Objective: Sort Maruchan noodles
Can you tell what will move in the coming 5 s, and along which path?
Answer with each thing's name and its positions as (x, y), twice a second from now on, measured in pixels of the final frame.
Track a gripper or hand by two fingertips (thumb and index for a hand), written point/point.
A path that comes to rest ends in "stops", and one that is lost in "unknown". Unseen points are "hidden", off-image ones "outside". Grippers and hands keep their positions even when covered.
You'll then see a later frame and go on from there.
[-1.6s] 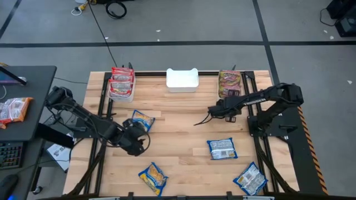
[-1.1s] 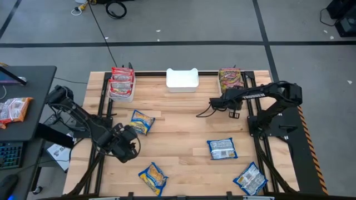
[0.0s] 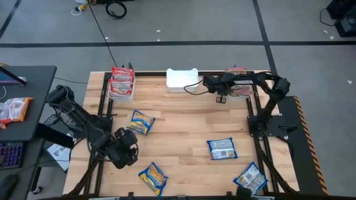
blue noodle packet: (141, 122) (142, 122) (146, 121) (162, 116) (180, 116) (188, 120) (190, 123) (190, 123) (192, 123) stops
robot's left gripper: (136, 143)/(139, 149) (123, 132)/(127, 137) (131, 126)/(136, 129) (151, 115)/(154, 120) (170, 114)/(172, 120) (179, 116)/(181, 122) (167, 121)/(168, 127) (158, 122)/(160, 128) stops
robot's right gripper: (223, 90)/(224, 87) (211, 99)/(211, 96) (204, 122)/(204, 118) (194, 119)/(194, 115) (192, 113)/(192, 109) (197, 124)/(197, 120) (182, 125)/(182, 118) (180, 128)/(179, 120) (185, 127)/(184, 121) (184, 123)/(184, 123) (187, 125)/(187, 118)

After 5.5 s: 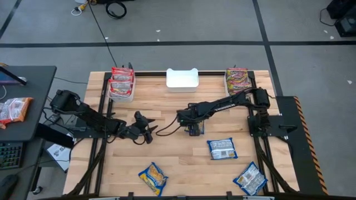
blue noodle packet: (194, 123) (187, 107) (181, 92) (174, 77) (174, 77) (173, 77) (172, 77) (172, 77) (171, 77) (171, 77) (174, 77)
human hand: outside outside outside outside outside outside outside (210, 193)/(205, 183) (209, 193)/(202, 183) (207, 193)/(199, 183) (204, 193)/(196, 184)
robot's left gripper: (156, 120)/(159, 126) (155, 118)/(159, 123) (155, 118)/(158, 124) (155, 118)/(158, 124) (155, 118)/(158, 124) (155, 118)/(158, 124) (155, 118)/(158, 124) (155, 118)/(158, 124) (154, 116)/(157, 121) (154, 90)/(157, 95) (159, 85)/(162, 90)
robot's right gripper: (191, 127)/(190, 119) (187, 121)/(187, 121) (173, 80)/(174, 79) (171, 70)/(171, 70) (169, 73)/(169, 73) (169, 75)/(169, 74) (173, 76)/(173, 72) (184, 81)/(185, 77) (179, 82)/(179, 80) (180, 89)/(180, 88) (176, 84)/(176, 84)

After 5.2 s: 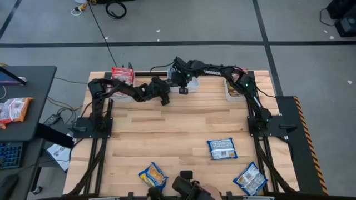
blue noodle packet: (222, 149) (222, 149) (222, 149) (222, 149) (222, 149) (222, 149) (218, 147) (202, 142) (197, 140) stops
robot's left gripper: (167, 86)/(169, 91) (172, 88)/(174, 93) (168, 88)/(170, 93) (160, 84)/(163, 90) (157, 100)/(160, 106) (144, 112)/(148, 118) (144, 118)/(147, 125) (144, 118)/(147, 124) (144, 116)/(147, 123) (144, 114)/(148, 119) (145, 117)/(149, 122)
robot's right gripper: (178, 86)/(178, 85) (173, 86)/(173, 86) (178, 84)/(178, 83) (189, 95)/(189, 95) (192, 140)/(192, 139) (220, 161)/(220, 161) (227, 155)/(227, 155) (198, 145)/(198, 145) (207, 133)/(206, 126) (203, 138)/(203, 129) (199, 140)/(202, 134)

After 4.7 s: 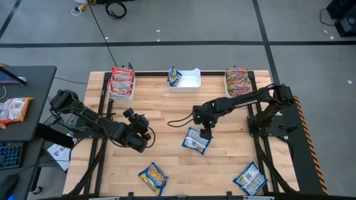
blue noodle packet: (174, 77) (174, 77) (174, 77) (174, 77) (174, 77) (174, 77) (175, 77) (179, 77) (185, 79) (187, 80) (188, 80)
blue noodle packet: (197, 141) (197, 141) (196, 140) (190, 119) (187, 76) (188, 79) (187, 77) (194, 78) (201, 80) (203, 82) (204, 83)
white plastic bin: (185, 80) (185, 80) (185, 80) (185, 80) (185, 80) (185, 80) (185, 80) (190, 81) (196, 81) (198, 83) (199, 84)
robot's left gripper: (145, 115)/(149, 120) (145, 119)/(149, 125) (145, 119)/(149, 125) (153, 119)/(155, 126) (151, 103)/(154, 109) (157, 98)/(161, 104) (156, 92)/(160, 97) (164, 96)/(168, 102) (170, 93)/(173, 100) stops
robot's right gripper: (202, 137)/(204, 130) (197, 139)/(202, 134) (199, 142)/(200, 140) (191, 122)/(192, 122) (195, 75)/(195, 75) (192, 75)/(192, 75) (190, 75)/(191, 75) (202, 76)/(202, 76) (207, 80)/(207, 80) (208, 80)/(208, 79) (210, 84)/(210, 84)

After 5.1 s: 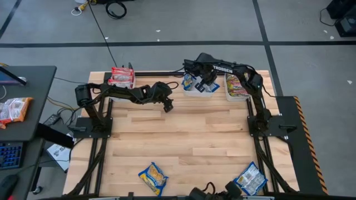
blue noodle packet: (189, 81) (190, 81) (193, 83) (192, 84) (183, 86) (177, 88) (174, 86) (174, 83) stops
blue noodle packet: (205, 83) (202, 83) (207, 84) (207, 84) (196, 84) (189, 85) (183, 83) (179, 81) (179, 80) (182, 80) (184, 80)
white plastic bin: (200, 84) (200, 83) (204, 85) (203, 86) (193, 86) (187, 88) (186, 86) (187, 84) stops
robot's left gripper: (170, 93)/(173, 100) (174, 94)/(177, 101) (173, 94)/(176, 101) (172, 94)/(175, 101) (167, 90)/(170, 98) (163, 97)/(167, 103) (172, 93)/(176, 99) (173, 90)/(178, 96) (171, 89)/(176, 95) stops
robot's right gripper: (212, 83)/(212, 83) (203, 81)/(204, 80) (215, 83)/(215, 83) (215, 80)/(216, 80) (194, 85)/(194, 85) (189, 83)/(189, 82) (183, 86)/(184, 86) (174, 82)/(175, 82) (175, 83)/(177, 82) (175, 83)/(180, 80) (192, 75)/(194, 69)

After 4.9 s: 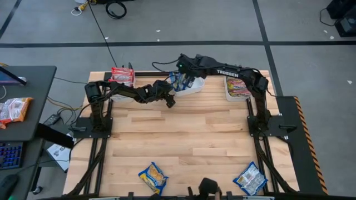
blue noodle packet: (250, 179) (250, 179) (250, 179) (250, 179) (250, 179) (250, 179) (250, 179) (248, 178) (240, 171) (231, 164) (225, 158)
robot's left gripper: (170, 89)/(175, 95) (170, 89)/(175, 95) (170, 87)/(174, 94) (169, 99)/(173, 105) (172, 119)/(175, 127) (170, 126)/(174, 134) (170, 124)/(173, 132) (170, 122)/(174, 129) (170, 123)/(173, 131) stops
robot's right gripper: (188, 75)/(192, 69) (183, 88)/(186, 83) (182, 95)/(184, 88) (196, 152)/(195, 143) (236, 180)/(235, 171) (246, 182)/(244, 175) (248, 180)/(246, 173) (261, 185)/(259, 177) (250, 169)/(248, 162) (228, 156)/(227, 149) (221, 159)/(216, 150)

